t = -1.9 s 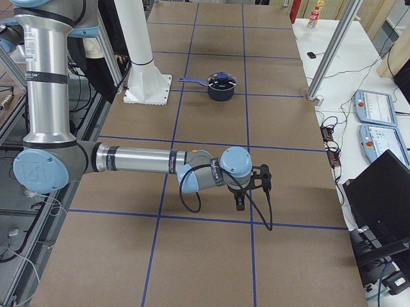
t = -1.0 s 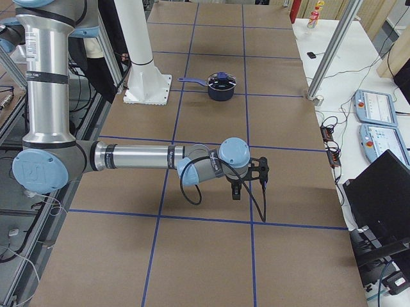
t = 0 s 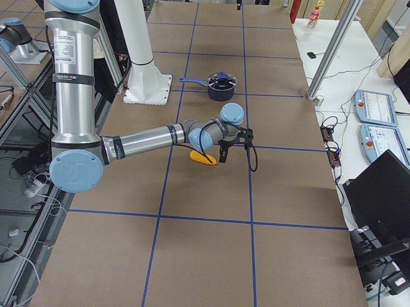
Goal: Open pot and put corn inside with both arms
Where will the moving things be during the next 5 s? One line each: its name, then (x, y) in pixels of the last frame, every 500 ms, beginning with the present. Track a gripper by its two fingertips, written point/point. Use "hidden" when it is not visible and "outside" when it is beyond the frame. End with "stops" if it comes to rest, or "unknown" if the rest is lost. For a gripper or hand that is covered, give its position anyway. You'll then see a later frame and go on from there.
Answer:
yellow corn cob: (203, 158) (203, 158) (203, 158) (203, 158) (203, 159) (203, 159) (207, 155) (213, 151) (219, 146) (222, 142) (225, 137)
left gripper: (222, 162)/(223, 158) (215, 163)/(215, 158) (207, 164)/(208, 159) (199, 164)/(201, 159) (200, 164)/(201, 159) (201, 163)/(201, 159) (205, 158)/(206, 154) (211, 155)/(212, 151) (216, 151)/(217, 147) (219, 146)/(220, 142) (221, 142)/(222, 138)
right gripper: (238, 10)/(239, 8) (233, 24)/(233, 22) (228, 37)/(228, 35) (222, 51)/(222, 48) (222, 57)/(222, 55) (222, 64)/(222, 61) (223, 69)/(223, 66) (223, 73)/(223, 70) (222, 77)/(222, 75) (222, 75)/(222, 72) (222, 73)/(222, 70)

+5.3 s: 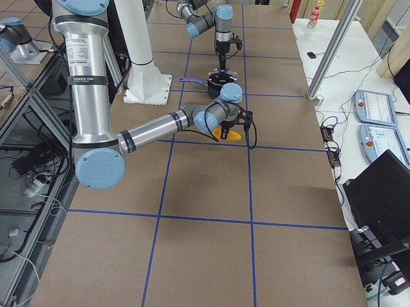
yellow corn cob: (227, 134) (231, 104) (229, 92) (227, 82) (225, 73) (224, 76) (223, 78) (222, 81) (222, 84) stops
glass lid with blue knob: (222, 75) (226, 57) hidden hidden hidden hidden hidden (224, 42) stops
left gripper: (223, 139)/(224, 135) (226, 107)/(228, 105) (225, 95)/(225, 92) (223, 84)/(221, 81) (222, 75)/(218, 72) (221, 78)/(217, 75) (220, 80)/(216, 77) (220, 82)/(216, 78) (220, 81)/(216, 77) (220, 80)/(216, 76) (233, 94)/(231, 90)
right gripper: (222, 71)/(222, 68) (226, 53)/(226, 51) (226, 46)/(227, 44) (227, 39)/(227, 37) (227, 34)/(227, 32) (226, 35)/(226, 33) (225, 36)/(225, 35) (224, 37)/(224, 35) (224, 36)/(224, 34) (224, 35)/(224, 33) (226, 25)/(226, 22)

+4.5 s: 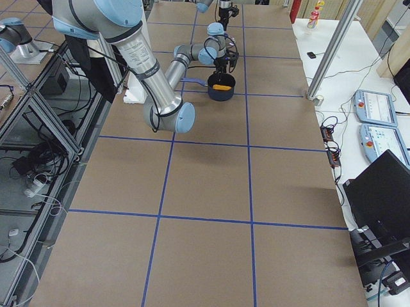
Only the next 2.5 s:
left gripper: (220, 80)/(216, 76) (233, 94)/(232, 91) (246, 111)/(247, 107) (252, 149)/(252, 144) (255, 184)/(254, 178) (247, 200)/(246, 193)
right gripper: (224, 35)/(224, 33) (226, 24)/(226, 22) (227, 15)/(228, 12) outside outside outside

